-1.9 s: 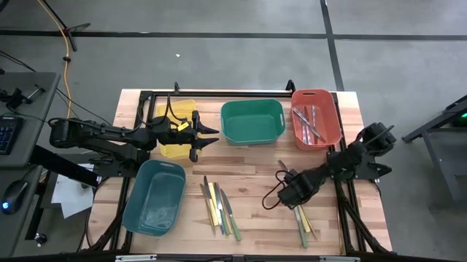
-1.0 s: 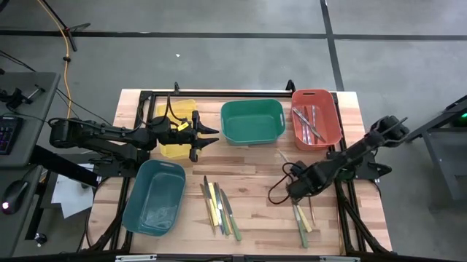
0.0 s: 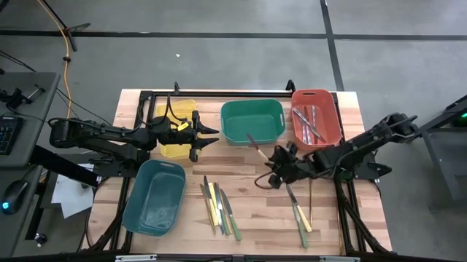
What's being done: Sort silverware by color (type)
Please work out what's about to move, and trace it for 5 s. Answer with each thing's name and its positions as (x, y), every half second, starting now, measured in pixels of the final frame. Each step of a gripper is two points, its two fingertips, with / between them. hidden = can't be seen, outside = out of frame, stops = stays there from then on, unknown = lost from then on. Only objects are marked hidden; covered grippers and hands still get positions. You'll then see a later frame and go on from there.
yellow-handled knife: (262, 154) (260, 137) (258, 124) (258, 124) (258, 124) (256, 124) (251, 118) (248, 110) (248, 109) (250, 111) (251, 119)
robot's left gripper: (219, 133)/(219, 139) (219, 132)/(219, 138) (219, 131)/(219, 137) (219, 131)/(219, 137) (219, 131)/(219, 137) (220, 129)/(220, 136) (235, 127)/(236, 133) (224, 131)/(224, 137) (224, 132)/(224, 138) (224, 126)/(225, 133) (218, 132)/(217, 138)
robot's right gripper: (266, 162)/(267, 160) (259, 141)/(259, 139) (255, 132)/(256, 130) (255, 133)/(256, 130) (255, 133)/(256, 130) (255, 134)/(255, 131) (250, 127)/(251, 125) (251, 122)/(253, 120) (252, 117)/(254, 115) (265, 126)/(266, 124) (264, 132)/(265, 130)

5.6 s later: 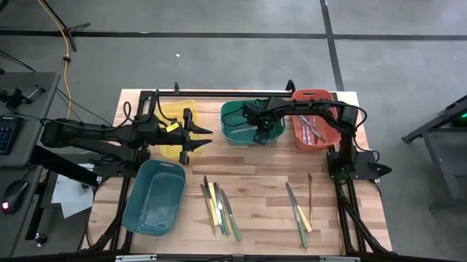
robot's left gripper: (213, 133)/(213, 140) (213, 134)/(213, 140) (217, 136)/(216, 142) (221, 136)/(221, 143) (221, 137)/(221, 143) (221, 137)/(221, 143) (221, 137)/(221, 144) (221, 138)/(221, 144) (221, 139)/(221, 145) (226, 162)/(224, 169) (215, 197)/(211, 202)
robot's right gripper: (263, 134)/(266, 128) (256, 124)/(259, 117) (258, 140)/(259, 131) stops

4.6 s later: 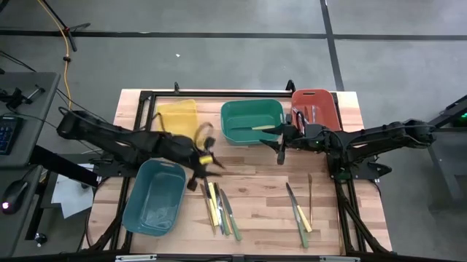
yellow-handled knife: (211, 201) (211, 201) (211, 201) (211, 201) (216, 194) (223, 186) (229, 171) (233, 134) (235, 126) (244, 114) (250, 127)
robot's left gripper: (225, 170)/(222, 176) (215, 201)/(211, 206) (216, 211)/(211, 214) (214, 210)/(209, 212) (213, 210)/(210, 212) (213, 204)/(212, 205) (225, 170)/(225, 172) (233, 130)/(233, 132) (235, 123)/(236, 125) (253, 111)/(253, 113) (261, 121)/(261, 123)
robot's right gripper: (260, 139)/(262, 131) (260, 140)/(262, 132) (260, 140)/(262, 132) (260, 141)/(262, 133) (260, 141)/(262, 133) (260, 141)/(262, 133) (260, 140)/(262, 132) (260, 140)/(262, 132) (260, 139)/(262, 131) (267, 128)/(269, 120) (267, 131)/(269, 122)

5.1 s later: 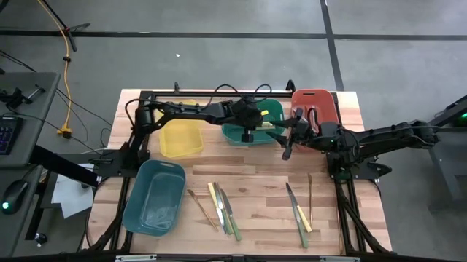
robot's left gripper: (260, 123)/(260, 124) (259, 122)/(259, 127) (250, 107)/(250, 114) (232, 128)/(231, 133) (220, 135)/(221, 140) stops
robot's right gripper: (267, 131)/(270, 122) (267, 131)/(269, 123) (267, 131)/(269, 123) (267, 131)/(269, 123) (267, 132)/(269, 124) (266, 133)/(269, 124) (266, 133)/(269, 125) (265, 137)/(267, 129) (281, 171)/(284, 165) (299, 207)/(304, 202) (298, 211)/(303, 206)

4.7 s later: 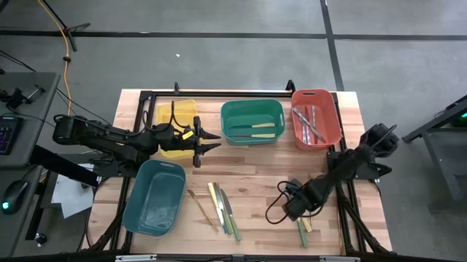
robot's right gripper: (299, 208)/(305, 203) (298, 210)/(304, 205) (302, 207)/(308, 201) (302, 207)/(305, 203) (300, 208)/(303, 205) (300, 206)/(301, 205) (303, 200)/(303, 199) (298, 201)/(298, 201) (304, 208)/(306, 205) (306, 214)/(311, 209) (308, 217)/(311, 212)

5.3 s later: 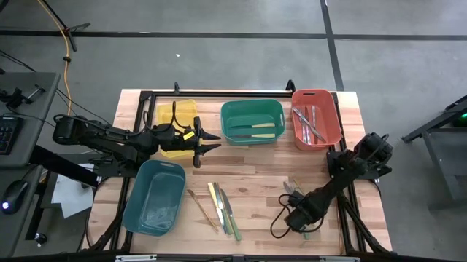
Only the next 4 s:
yellow-handled knife: (298, 204) (297, 204) (293, 198) (258, 175) (242, 154) (239, 139) (239, 139) (243, 135) (252, 124)
robot's left gripper: (221, 139)/(221, 144) (221, 139)/(221, 144) (221, 139)/(221, 144) (221, 140)/(221, 146) (208, 139)/(208, 145) (217, 137)/(217, 143) stops
robot's right gripper: (308, 217)/(311, 214) (310, 215)/(311, 213) (301, 207)/(302, 205) (258, 189)/(259, 187) (244, 164)/(244, 162) (237, 147)/(237, 145) (238, 147)/(238, 145) (238, 140)/(238, 138) (257, 124)/(257, 122)

